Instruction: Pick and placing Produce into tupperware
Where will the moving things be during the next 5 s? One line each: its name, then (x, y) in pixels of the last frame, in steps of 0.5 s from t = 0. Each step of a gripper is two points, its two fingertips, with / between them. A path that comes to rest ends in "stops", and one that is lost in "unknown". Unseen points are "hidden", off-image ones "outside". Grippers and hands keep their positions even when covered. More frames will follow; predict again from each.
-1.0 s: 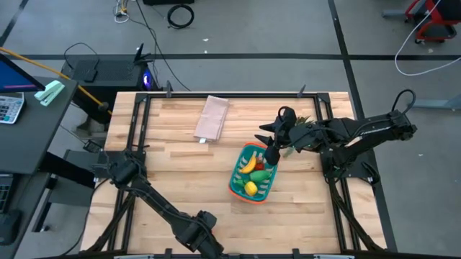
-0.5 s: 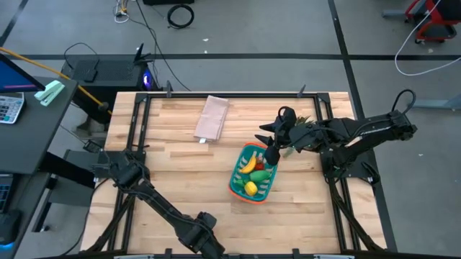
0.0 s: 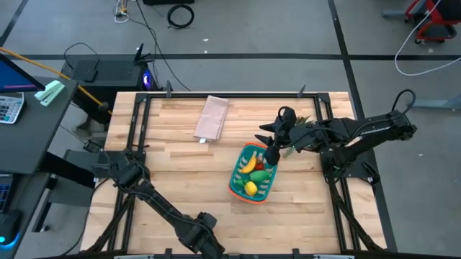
robot's left gripper: (197, 239)/(204, 244) (197, 240)/(204, 245) (201, 242)/(201, 243) (216, 224)/(216, 224) (242, 177)/(242, 177) (237, 168)/(237, 169) (238, 170)/(239, 173) (219, 160)/(219, 163) (157, 117)/(157, 119) (101, 91)/(101, 92) (118, 103)/(118, 104)
robot's right gripper: (255, 135)/(259, 127) (255, 135)/(259, 127) (255, 135)/(259, 127) (255, 135)/(259, 127) (255, 135)/(259, 127) (255, 135)/(259, 127) (255, 135)/(260, 128) (263, 152)/(264, 146) (310, 133)/(306, 126) (333, 126)/(331, 117) (345, 133)/(339, 125)

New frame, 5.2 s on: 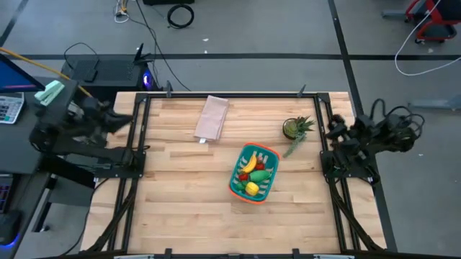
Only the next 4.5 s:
robot's left gripper: (134, 116)/(134, 117) (152, 132)/(152, 133) (166, 143)/(165, 144) (174, 149)/(174, 150) (178, 153)/(177, 154) stops
robot's right gripper: (332, 142)/(326, 134) (319, 158)/(312, 151) (312, 157)/(305, 150) (306, 160)/(301, 153) (291, 168)/(288, 161) stops

